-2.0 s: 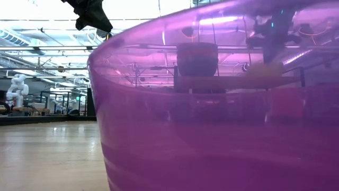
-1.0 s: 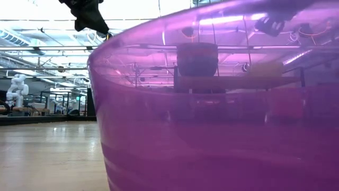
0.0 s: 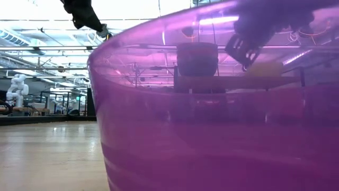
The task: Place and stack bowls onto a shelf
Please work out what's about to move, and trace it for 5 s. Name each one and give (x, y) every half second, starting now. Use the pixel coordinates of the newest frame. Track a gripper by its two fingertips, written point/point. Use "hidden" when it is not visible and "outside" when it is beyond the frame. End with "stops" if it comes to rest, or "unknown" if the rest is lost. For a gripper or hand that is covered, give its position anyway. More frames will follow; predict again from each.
translucent purple bowl: (225, 106) (225, 106) (225, 106) (225, 106) (224, 105) (224, 105) (229, 94) (243, 80) (202, 74) (184, 39) (199, 15)
robot's left gripper: (102, 31)/(102, 28) (99, 32)/(98, 29) (97, 29)/(96, 26) (96, 27)/(93, 23) stops
robot's right gripper: (236, 21)/(230, 34) (240, 50)/(232, 63) (212, 79)/(205, 90) (211, 93)/(205, 102) (217, 102)/(212, 110) (226, 102)/(219, 112) (216, 90)/(211, 101) (211, 135)/(207, 143) (171, 119)/(171, 119) (190, 62)/(190, 62) (215, 20)/(215, 20)

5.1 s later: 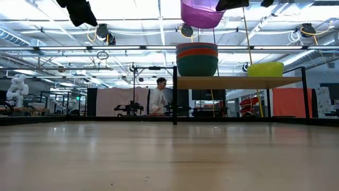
translucent purple bowl: (202, 11) (213, 7) (235, 16) (252, 20) (251, 25) (264, 46) (266, 47) (267, 46) (265, 59) (263, 66) (262, 67)
robot's right gripper: (217, 17)/(217, 17) (229, 7)/(229, 7) (251, 13)/(251, 13) (267, 15)/(267, 15) (265, 20)/(265, 20) (271, 42)/(271, 42) (274, 49)/(274, 49) (279, 43)/(279, 43) (274, 58)/(274, 58) (270, 64)/(272, 64) (253, 49)/(259, 50)

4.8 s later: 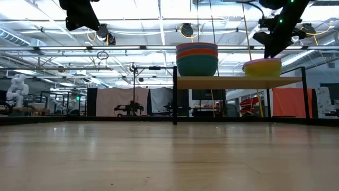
robot's left gripper: (99, 31)/(99, 26) (58, 38)/(58, 34) outside outside outside outside outside outside outside outside (69, 40)/(69, 39)
robot's right gripper: (266, 62)/(271, 61) (247, 32)/(250, 34) (246, 26)/(249, 29) (245, 19)/(246, 23) (248, 11)/(248, 15) (249, 10)/(249, 14) (249, 10)/(249, 14) (249, 10)/(249, 14) (249, 10)/(249, 14) (249, 10)/(249, 14) outside

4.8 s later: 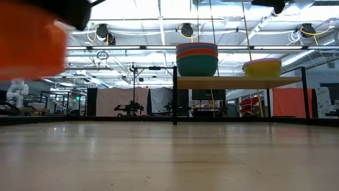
translucent orange bowl: (25, 42) (89, 25) (152, 8) (192, 1) (215, 1) (228, 3) (232, 7) (235, 10) (226, 13) stops
robot's left gripper: (12, 73)/(12, 73) (126, 10)/(127, 10) outside (194, 9)/(194, 9) outside (208, 8)/(209, 8) (218, 13)/(218, 13) (223, 16)/(223, 16) (214, 19)/(214, 19) (213, 18)/(213, 18) (214, 21)/(214, 21)
robot's right gripper: (253, 3)/(252, 8) outside outside outside outside outside outside outside (245, 6)/(245, 10) (235, 12)/(236, 15) (234, 11)/(235, 14)

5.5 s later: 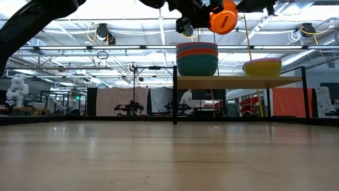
translucent orange bowl: (222, 17) (226, 18) (229, 19) (231, 19) (240, 16) (249, 13) (263, 17) (257, 37) (258, 48) (261, 56) (262, 60)
robot's left gripper: (211, 23)/(211, 23) (214, 22)/(214, 22) (216, 20)/(216, 20) (217, 19)/(218, 18) (212, 6)/(219, 2) outside outside outside outside stops
robot's right gripper: (235, 14)/(238, 17) (235, 22)/(239, 24) (236, 23)/(239, 25) (239, 25)/(239, 25) (240, 26)/(240, 26) (254, 22)/(254, 22) (270, 23)/(270, 23) (266, 40)/(266, 40) (267, 52)/(267, 52) (269, 58)/(269, 58) (267, 62)/(270, 61)

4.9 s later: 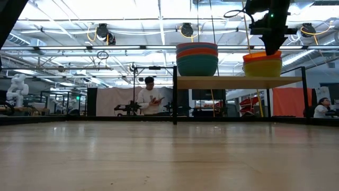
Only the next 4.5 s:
robot's right gripper: (268, 62)/(270, 62) (254, 54)/(258, 54) (252, 47)/(255, 47) (253, 60)/(253, 60) (245, 51)/(245, 51) (257, 48)/(257, 48) (259, 73)/(259, 73) (258, 71)/(258, 71) (256, 35)/(256, 35) (272, 15)/(272, 15)

